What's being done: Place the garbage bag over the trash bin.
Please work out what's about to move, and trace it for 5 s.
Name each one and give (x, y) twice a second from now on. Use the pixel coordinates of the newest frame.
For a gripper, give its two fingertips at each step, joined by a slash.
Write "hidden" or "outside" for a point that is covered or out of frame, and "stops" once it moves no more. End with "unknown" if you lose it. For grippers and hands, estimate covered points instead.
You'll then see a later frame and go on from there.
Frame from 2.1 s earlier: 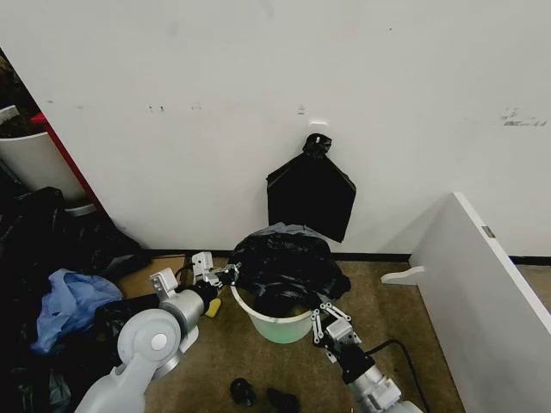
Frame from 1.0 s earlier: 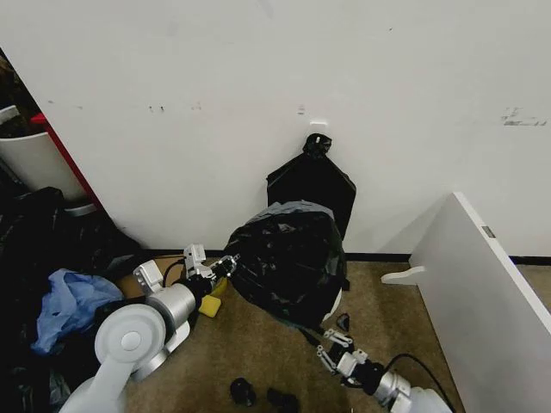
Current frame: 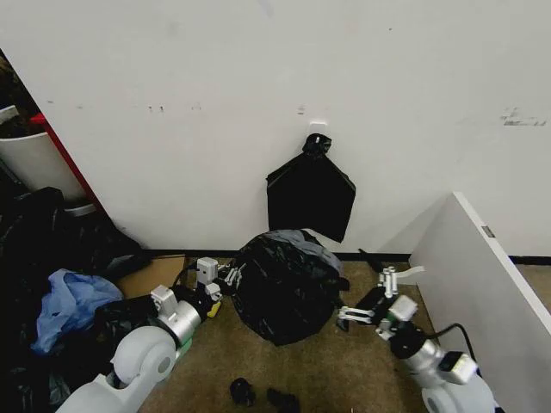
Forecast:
black garbage bag: (286, 286) (290, 300) (291, 307) (291, 310) (288, 313) (288, 315) (288, 314) (288, 313) (288, 312) (290, 311) (294, 313)
light green trash bin: (287, 287) (289, 300) (291, 307) (290, 309) (288, 313) (288, 315) (288, 314) (288, 313) (288, 312) (290, 310) (294, 310)
robot's left gripper: (246, 256)/(248, 257) (257, 266)/(259, 267) (256, 267)/(258, 268) (257, 268)/(259, 269) (262, 277)/(264, 279) (257, 273)/(258, 274) (259, 274)/(261, 275) (259, 273)/(260, 274) (257, 270)/(258, 272) (258, 270)/(259, 271) (262, 268)/(263, 270)
robot's right gripper: (360, 252)/(330, 281) (341, 257)/(316, 282) (343, 265)/(335, 274) (340, 273)/(340, 273) (358, 263)/(358, 263) (363, 261)/(356, 266) (384, 247)/(358, 264) (381, 247)/(350, 271) (376, 245)/(349, 267) (372, 254)/(350, 282) (357, 261)/(340, 285)

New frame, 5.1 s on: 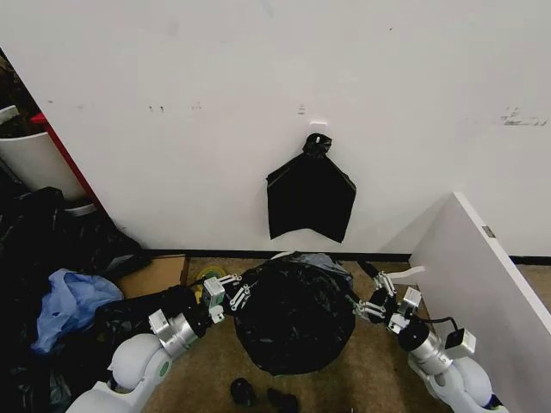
black garbage bag: (294, 313) (298, 317) (301, 327) (298, 335) (287, 308) (286, 284) (294, 280) (304, 285) (314, 290) (315, 294) (312, 296)
light green trash bin: (294, 311) (298, 314) (301, 325) (298, 332) (288, 307) (287, 285) (294, 281) (304, 285) (314, 290) (315, 294) (312, 296)
robot's left gripper: (262, 270)/(264, 271) (266, 269)/(267, 271) (269, 282)/(271, 283) (267, 279)/(268, 280) (249, 250)/(250, 251) (248, 244)/(249, 244) (248, 242)/(250, 243) (269, 253)/(271, 253) (276, 256)/(278, 257) (277, 259)/(278, 260) (275, 262)/(277, 263)
robot's right gripper: (355, 261)/(340, 280) (347, 277)/(343, 285) (354, 261)/(354, 261) (352, 277)/(352, 277) (361, 271)/(357, 274) (409, 247)/(386, 248) (367, 243)/(346, 242) (311, 281)/(311, 281) (312, 282)/(311, 282) (335, 270)/(335, 270) (317, 277)/(317, 277)

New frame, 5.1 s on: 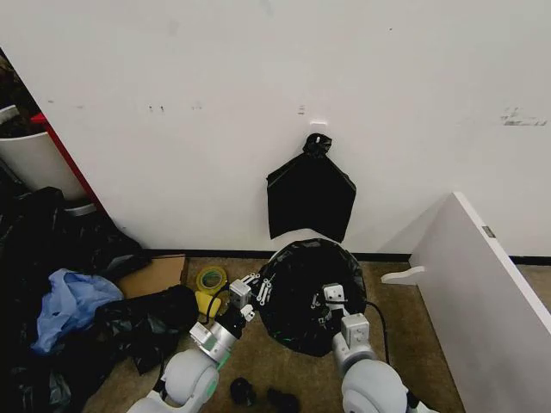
black garbage bag: (312, 297) (314, 300) (318, 303) (315, 301) (322, 307) (325, 311) (321, 310) (317, 305) (324, 306) (329, 306) (329, 308)
light green trash bin: (312, 296) (314, 299) (317, 301) (315, 300) (321, 305) (324, 309) (320, 307) (317, 304) (324, 304) (328, 303) (329, 305)
robot's left gripper: (276, 262)/(277, 263) (277, 263)/(279, 264) (280, 267)/(281, 268) (276, 266)/(278, 267) (286, 266)/(287, 268) (287, 270)/(289, 272) (285, 268)/(286, 269) (278, 258)/(280, 259) (288, 262)/(289, 263) stops
robot's right gripper: (314, 281)/(314, 281) (313, 286)/(313, 286) (329, 285)/(328, 285) (314, 278)/(314, 278) (310, 294)/(310, 294) (320, 277)/(320, 277) (316, 299)/(316, 299) (319, 312)/(318, 312) (304, 288)/(303, 288) (311, 296)/(311, 296) (304, 277)/(304, 277)

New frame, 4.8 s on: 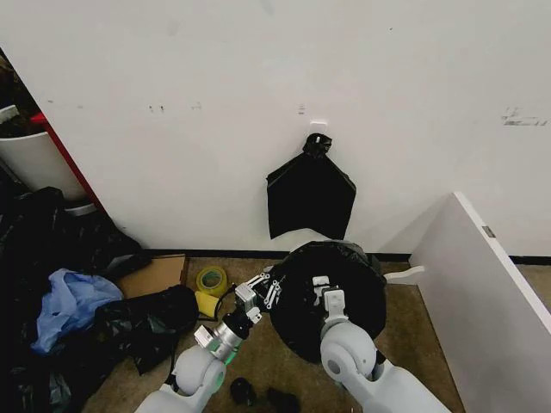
black garbage bag: (328, 305) (332, 313) (325, 309) (319, 301) (298, 279) (271, 252) (269, 243) (273, 238) (274, 236) (272, 247) (280, 285)
light green trash bin: (327, 303) (331, 309) (325, 305) (319, 297) (298, 277) (271, 251) (269, 242) (273, 239) (274, 237) (274, 250) (282, 289)
robot's left gripper: (287, 262)/(289, 263) (291, 268)/(293, 269) (285, 264)/(287, 265) (278, 258)/(280, 259) (260, 245)/(261, 246) (227, 234)/(228, 234) (225, 233)/(226, 232) (229, 230)/(230, 229) (232, 231)/(233, 231) (226, 232)/(227, 232) (241, 267)/(242, 266)
robot's right gripper: (313, 292)/(313, 292) (317, 275)/(317, 275) (309, 283)/(309, 283) (318, 295)/(318, 295) (302, 265)/(302, 265) (326, 280)/(307, 279) (321, 298)/(288, 292) (329, 290)/(297, 287) (335, 273)/(302, 284) (327, 286)/(301, 312) (377, 235)/(344, 244)

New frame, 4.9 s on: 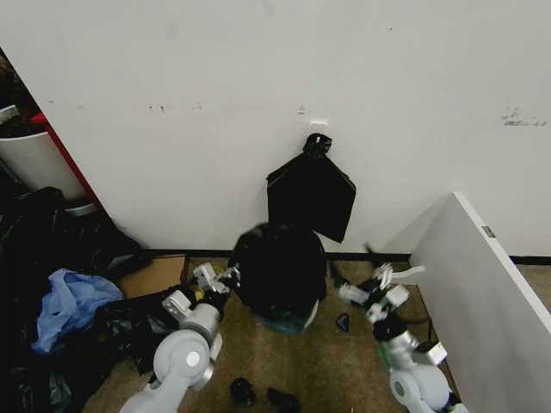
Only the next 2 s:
black garbage bag: (278, 278) (287, 308) (295, 320) stops
light green trash bin: (280, 281) (288, 315) (295, 324) stops
robot's left gripper: (238, 262)/(240, 262) (249, 296)/(250, 295) (252, 304)/(261, 301) (229, 293)/(256, 287) (211, 254)/(248, 255)
robot's right gripper: (365, 243)/(335, 258) (378, 237)/(343, 243) (377, 240)/(343, 246) (379, 239)/(344, 244) (399, 243)/(360, 244)

